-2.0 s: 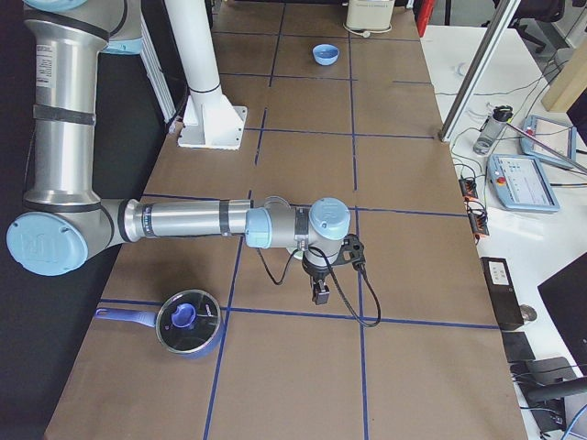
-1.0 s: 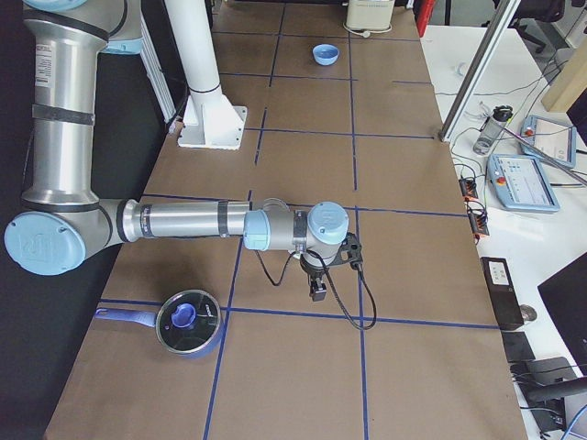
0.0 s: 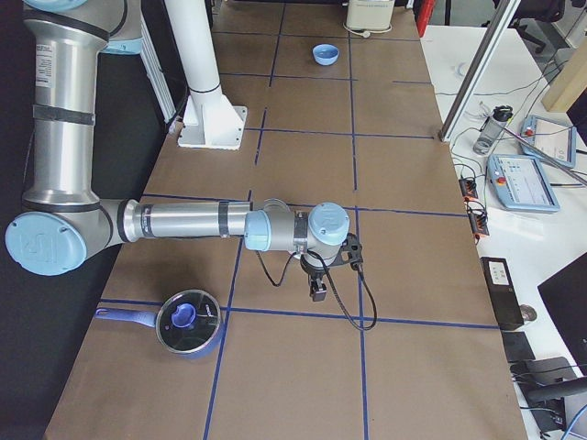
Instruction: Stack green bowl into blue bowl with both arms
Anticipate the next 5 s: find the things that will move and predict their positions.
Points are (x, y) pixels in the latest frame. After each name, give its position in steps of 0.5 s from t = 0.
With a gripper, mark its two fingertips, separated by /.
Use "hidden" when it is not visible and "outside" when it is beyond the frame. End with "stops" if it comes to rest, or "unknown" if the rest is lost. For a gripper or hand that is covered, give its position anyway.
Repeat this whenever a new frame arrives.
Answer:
blue bowl: (326, 54) (326, 54) (326, 54) (326, 54) (327, 54) (328, 54) (327, 69) (319, 102) (313, 120) stops
robot's left gripper: outside/(311, 4) (316, 8)/(314, 15) (319, 27)/(319, 33) (322, 43)/(322, 49) (322, 52)/(322, 57) (323, 56)/(323, 56) (323, 72)/(323, 72) (313, 107)/(313, 107) (310, 117)/(310, 118) stops

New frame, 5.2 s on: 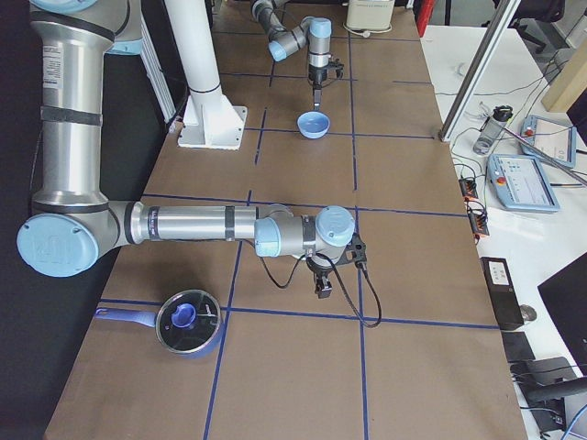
green bowl: (305, 243) (305, 243) (307, 237) (311, 213) (315, 190) (323, 151) (325, 116) (317, 110) (316, 113) (316, 117) (315, 119)
robot's left gripper: (313, 107)/(313, 114) (321, 80)/(322, 86) (321, 75)/(323, 81) (321, 72)/(323, 78) (318, 64)/(321, 70) (313, 54)/(316, 60) (311, 43)/(311, 49) stops
robot's right gripper: (311, 261)/(318, 290) (317, 241)/(319, 269) (308, 248)/(309, 274) (306, 254)/(307, 268) (310, 233)/(310, 234) (326, 168)/(326, 169) (322, 126)/(322, 126) (310, 121)/(310, 122) (307, 125)/(306, 126) stops

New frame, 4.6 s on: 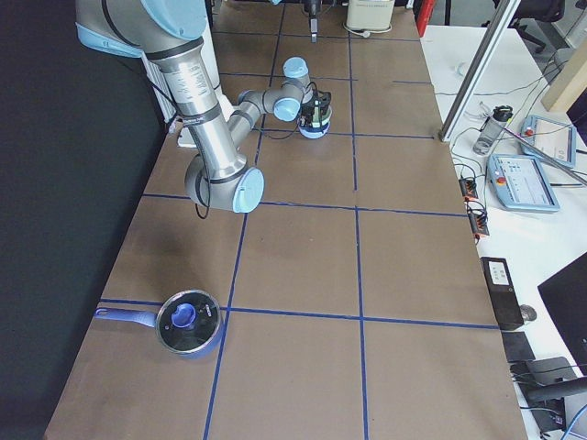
robot's left gripper: (310, 41)/(311, 47) (310, 41)/(311, 47) (310, 40)/(311, 46) (309, 39)/(309, 46) (312, 25)/(308, 33) (319, 9)/(313, 15) (319, 1)/(314, 8) (318, 0)/(315, 6) outside/(315, 6) (321, 1)/(318, 7) outside/(321, 6)
robot's right gripper: (310, 126)/(310, 127) (310, 128)/(310, 129) (312, 126)/(310, 132) (319, 124)/(313, 142) (318, 164)/(317, 185) (319, 225)/(324, 252) (309, 262)/(316, 292) (305, 268)/(312, 298) (303, 270)/(309, 300) (302, 273)/(308, 303) (302, 275)/(308, 305)

